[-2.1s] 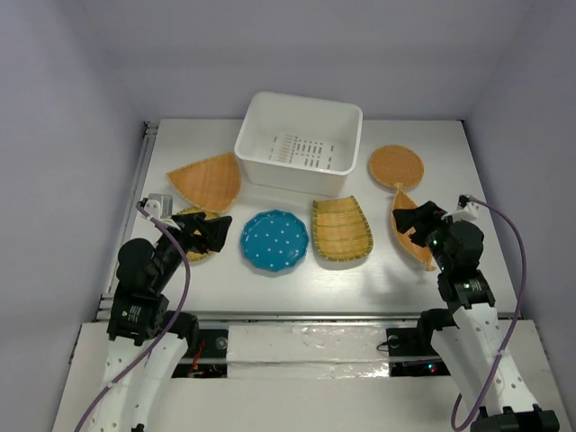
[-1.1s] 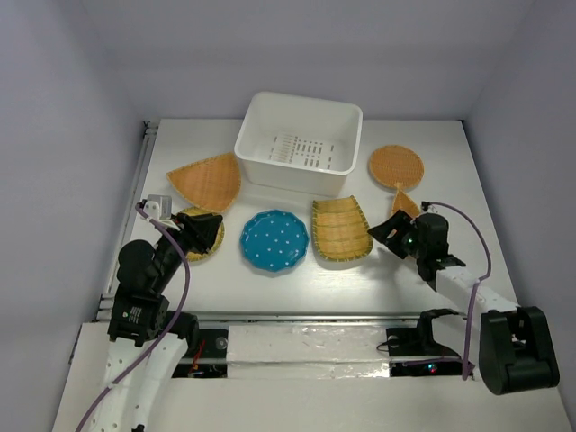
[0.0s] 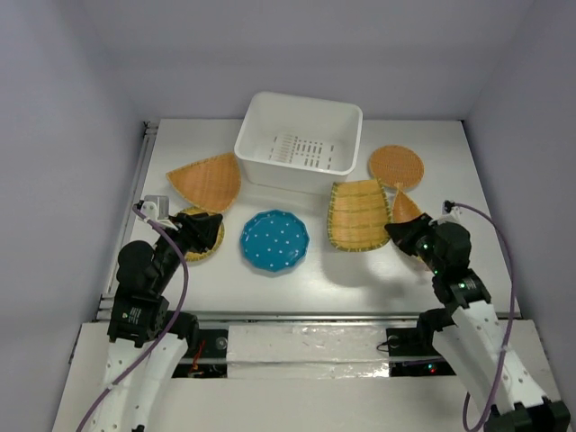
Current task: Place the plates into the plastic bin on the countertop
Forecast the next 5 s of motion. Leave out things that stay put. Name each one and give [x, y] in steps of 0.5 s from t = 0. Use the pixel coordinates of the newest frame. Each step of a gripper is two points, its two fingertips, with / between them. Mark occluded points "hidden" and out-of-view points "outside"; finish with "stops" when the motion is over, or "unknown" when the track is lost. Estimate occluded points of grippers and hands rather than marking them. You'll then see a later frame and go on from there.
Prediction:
rectangular bamboo plate: [358, 216] [348, 158] [327, 132] [310, 149] [305, 153] stops
blue polka-dot plate: [275, 240] [275, 240] [275, 240] [275, 240] [275, 240] [275, 240] [275, 240] [275, 240] [277, 242] [285, 245] [288, 217]
robot's right gripper: [385, 226]/[385, 226] [381, 166]/[381, 166] [351, 127]/[351, 127] [322, 135]/[328, 137] [333, 129]/[345, 133] [319, 214]/[319, 214] [308, 238]/[320, 240] [304, 234]/[311, 236] [303, 236]/[305, 236] [316, 249]/[316, 249] [319, 232]/[319, 232]

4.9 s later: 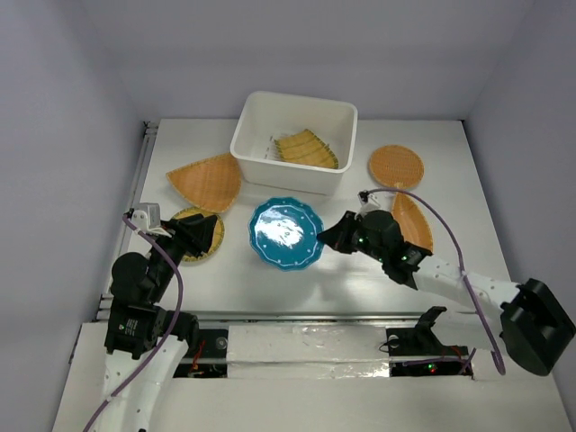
blue polka-dot plate: [286, 233] [296, 163] [299, 138] [300, 140] [298, 151] stops
round yellow bamboo plate: [197, 234] [197, 234] [197, 234] [197, 234] [197, 234] [197, 234] [197, 234] [195, 234] [192, 238] [220, 232] [284, 165]
robot's left gripper: [202, 213]/[215, 214] [200, 213]/[213, 214] [200, 213]/[213, 214] [200, 213]/[213, 214] [200, 213]/[213, 214] [202, 213]/[211, 214] [203, 214]/[206, 214] [200, 214]/[208, 214] [197, 214]/[206, 214] [187, 212]/[197, 208] [188, 205]/[198, 196]
robot's right gripper: [317, 236]/[317, 236] [333, 150]/[333, 150] [329, 134]/[329, 134] [330, 148]/[330, 148] [320, 136]/[338, 141] [340, 129]/[340, 129] [236, 237]/[242, 236] [217, 238]/[226, 239] [217, 240]/[217, 240] [244, 251]/[245, 251] [320, 163]/[320, 163]

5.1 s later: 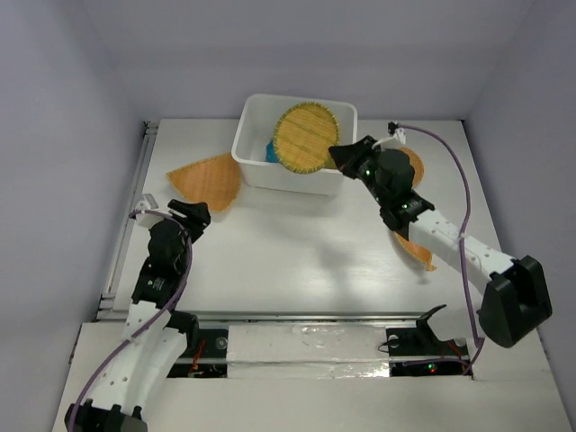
round yellow bamboo plate: [306, 138] [299, 136] [300, 149] [301, 151] [302, 152] [302, 152] [302, 152] hidden [302, 152] hidden hidden
fan-shaped wicker plate: [209, 181] [209, 181] [209, 181] [210, 180] [205, 181] [194, 167] [234, 138] [303, 136] [308, 141] stops
robot's left gripper: [190, 215]/[202, 203] [189, 228]/[201, 212] [191, 230]/[202, 212] [198, 217]/[206, 205] [202, 203]/[204, 200] [162, 203]/[163, 200] [232, 159]/[234, 157] [278, 143]/[280, 141] [283, 143]/[290, 139] [263, 146]/[273, 141] [344, 211]/[347, 211]
robot's right gripper: [330, 148]/[330, 148] [321, 146]/[321, 146] [314, 139]/[333, 148] [341, 139]/[359, 146] [356, 145]/[372, 151] [372, 159]/[373, 159] [383, 162]/[383, 162] [384, 170]/[384, 170] [389, 178]/[389, 179] [390, 197]/[390, 197] [422, 169]/[422, 169]

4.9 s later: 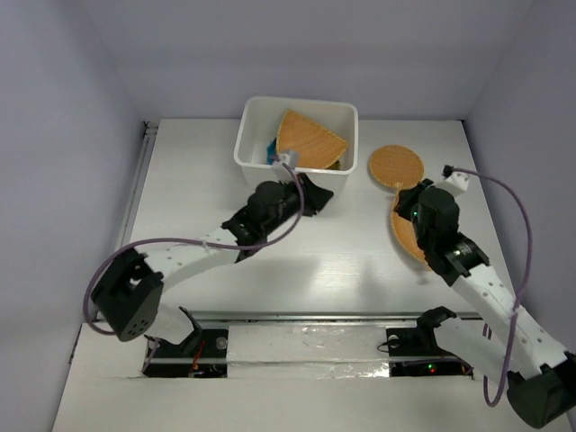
leaf-shaped wicker plate: [412, 227] [412, 227] [414, 227] [389, 229] [346, 202] [302, 159] [299, 136] [299, 135] [306, 140] [311, 140] [311, 140]
robot's left gripper: [327, 190]/[331, 190] [386, 222]/[398, 224] [393, 225]/[407, 227] [391, 232]/[394, 232] [332, 197]/[334, 197] [282, 151]/[285, 150] [284, 134]/[287, 133] [284, 138]/[287, 136] [276, 140]/[289, 128] [260, 114]/[273, 106] [262, 132]/[274, 124]
robot's right gripper: [404, 190]/[404, 190] [438, 163]/[438, 163] [426, 171]/[427, 171] [413, 174]/[413, 174] [433, 152]/[433, 152] [429, 167]/[436, 179] [415, 181]/[418, 191] [416, 172]/[419, 182] [416, 178]/[418, 184] [415, 175]/[422, 192] [419, 180]/[424, 191]

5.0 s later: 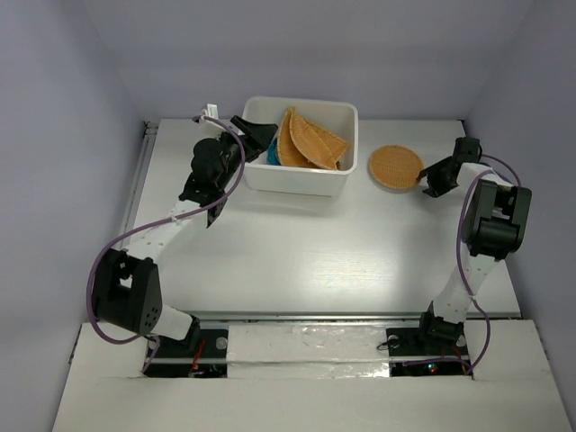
leaf-shaped wicker plate: [311, 140] [311, 140] [311, 140] [311, 140] [311, 140] [311, 140] [311, 140] [311, 140] [312, 139] [315, 131] [316, 130]
round orange wicker plate: [396, 166] [397, 167] [394, 166] [393, 165] [398, 162] [414, 167] [414, 163] [396, 130] [319, 121] [312, 140] [311, 142]
robot's left gripper: [263, 132]/[275, 124] [263, 132]/[275, 124] [265, 133]/[277, 126] [263, 136]/[275, 129] [259, 137]/[271, 131] [249, 151]/[260, 146] [244, 160]/[255, 156] [245, 163]/[257, 159] [234, 171]/[246, 168] [227, 183]/[241, 179] [221, 194]/[240, 191]
robot's right gripper: [419, 180]/[424, 191] [420, 179]/[423, 184] [420, 175]/[422, 178] [418, 175]/[421, 179] [419, 177]/[419, 177] [438, 160]/[438, 160] [438, 157]/[438, 158] [427, 114]/[427, 115] [340, 92]/[341, 92] [336, 104]/[343, 117] [383, 145]/[383, 145]

